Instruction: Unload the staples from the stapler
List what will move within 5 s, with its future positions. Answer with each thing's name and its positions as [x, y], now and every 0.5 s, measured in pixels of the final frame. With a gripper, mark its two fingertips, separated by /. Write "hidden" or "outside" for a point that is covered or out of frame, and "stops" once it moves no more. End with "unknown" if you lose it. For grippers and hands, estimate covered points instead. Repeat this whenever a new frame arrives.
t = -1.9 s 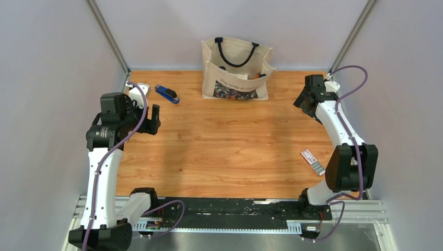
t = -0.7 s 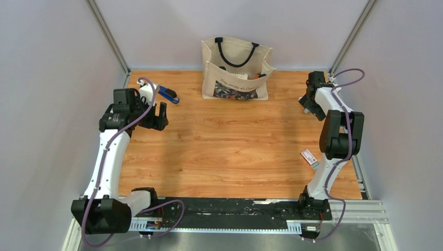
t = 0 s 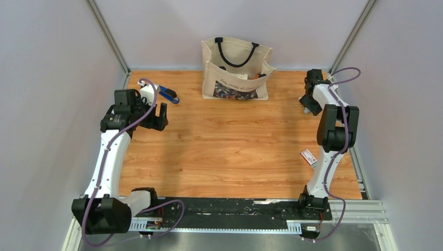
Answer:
light blue and white stapler: [307, 107] [307, 107] [294, 110] [262, 129] [215, 159] [192, 173] [192, 173] [192, 173] [192, 172] [197, 167] [205, 163]
robot's left gripper: [151, 117]/[167, 122] [150, 117]/[166, 122] [147, 117]/[165, 122] [142, 122]/[160, 128] [145, 137]/[162, 144] [150, 140]/[166, 149] [156, 140]/[170, 150] [158, 140]/[171, 152] [159, 138]/[172, 150] [163, 138]/[175, 151] [181, 145]/[189, 160]
robot's right gripper: [307, 107]/[316, 115] [307, 111]/[310, 114] [301, 117]/[303, 118] [269, 137]/[271, 138] [215, 169]/[218, 169] [202, 173]/[215, 172] [203, 167]/[214, 163] [201, 168]/[206, 164] [198, 172]/[206, 167] [206, 167]/[206, 166] [211, 169]/[212, 169]

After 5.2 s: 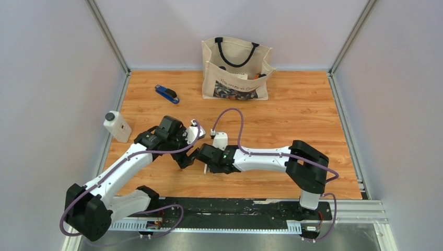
light blue and white stapler: [208, 163] [204, 158] [204, 154] [204, 150] [202, 148] [197, 148] [193, 148] [183, 146] [175, 151] [171, 160] [171, 160]
robot's left gripper: [184, 149]/[193, 163] [191, 150]/[199, 163] [193, 153]/[200, 166] [190, 149]/[195, 159] [184, 146]/[187, 151] [176, 150]/[178, 153] [169, 132]/[180, 146] [161, 130]/[176, 142] [139, 123]/[157, 125] [142, 121]/[160, 121] [159, 97]/[174, 95]
robot's right gripper: [215, 167]/[217, 167] [210, 162]/[212, 162] [208, 158]/[210, 158] [207, 157]/[209, 157] [209, 159]/[210, 159] [202, 164]/[204, 163] [197, 152]/[199, 152] [196, 145]/[198, 144] [180, 153]/[182, 152] [173, 163]/[184, 156] [179, 139]/[195, 130]

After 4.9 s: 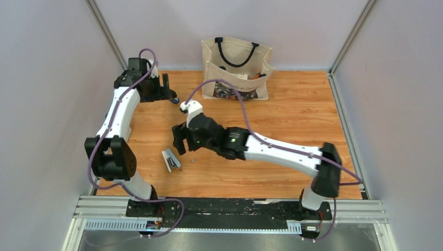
dark blue and black stapler: [167, 94] [167, 94] [167, 94] [166, 94] [167, 93] [174, 101] [197, 122] [219, 139] [224, 142] stops
robot's left gripper: [155, 100]/[171, 98] [164, 101]/[179, 97] [164, 97]/[178, 91] [161, 96]/[174, 89] [167, 97]/[173, 94] [170, 100]/[175, 98] [199, 128]/[205, 128] [217, 145]/[223, 145] [219, 141]/[232, 142] [185, 108]/[198, 107] [159, 111]/[177, 113]
robot's right gripper: [175, 143]/[191, 135] [198, 149]/[213, 140] [200, 147]/[215, 138] [202, 145]/[216, 137] [206, 142]/[216, 137] [208, 141]/[216, 137] [226, 135]/[236, 131] [243, 140]/[253, 138] [243, 141]/[256, 139] [227, 140]/[242, 139] [216, 142]/[229, 140]

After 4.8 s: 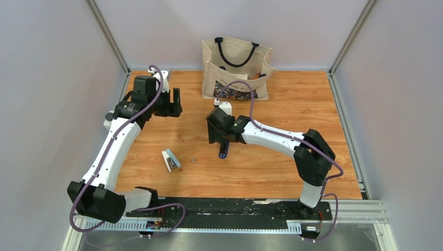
dark blue and black stapler: [224, 142] [224, 142] [224, 142] [224, 137] [219, 133] [215, 128] [215, 128] [216, 126] [220, 124] [225, 135] [230, 141]
robot's left gripper: [164, 108]/[181, 109] [151, 112]/[170, 114] [152, 117]/[168, 120] [178, 132]/[191, 138] [199, 136]/[208, 141] [207, 143]/[212, 147] [208, 144]/[210, 147] [207, 142]/[209, 144] [201, 134]/[203, 137] [201, 132]/[201, 133] [204, 130]/[204, 132]
robot's right gripper: [213, 139]/[226, 137] [218, 144]/[231, 142] [222, 145]/[227, 144] [222, 139]/[227, 140] [219, 135]/[223, 137] [215, 130]/[218, 133] [215, 135]/[218, 137] [215, 136]/[218, 138] [218, 136]/[221, 137] [223, 149]/[227, 148] [229, 156]/[232, 155]

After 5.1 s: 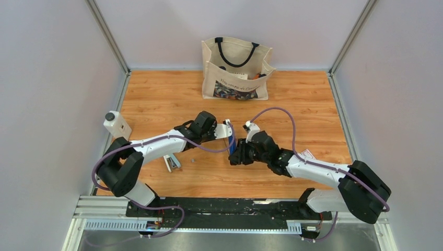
dark blue and black stapler: [231, 142] [236, 146] [240, 128] [251, 123] [245, 122] [239, 123] stops
robot's left gripper: [204, 130]/[204, 131] [208, 128]/[208, 129] [221, 133]/[221, 134] [220, 138]/[224, 145] [200, 129]/[205, 137] [191, 131]/[196, 139] [188, 131]/[194, 140] [188, 133]/[193, 142] [191, 134]/[196, 143] stops
robot's right gripper: [230, 157]/[234, 157] [235, 163]/[238, 162] [235, 143]/[239, 142] [248, 137]/[253, 137] [241, 128]/[246, 128] [236, 127]/[241, 126] [243, 120]/[262, 120] [294, 136]/[312, 147] [310, 145]/[323, 159] [319, 147]/[329, 162] [315, 152]/[325, 167]

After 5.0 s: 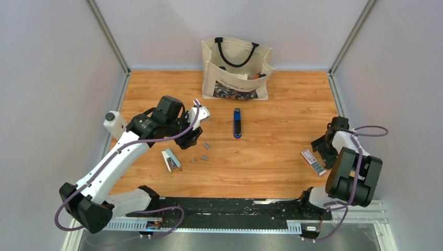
small open staple box: [313, 162] [313, 162] [308, 164] [302, 170] [302, 170] [302, 169] [297, 168] [288, 166] [276, 163] [255, 155] [252, 153]
robot's right gripper: [315, 152]/[325, 167] [312, 151]/[322, 166] [301, 148]/[312, 163] [283, 148]/[296, 162] [306, 148]/[318, 164] [302, 157]/[315, 173] [300, 159]/[313, 174] [294, 160]/[307, 174] [272, 157]/[286, 170] [248, 146]/[261, 159] [250, 138]/[263, 149]

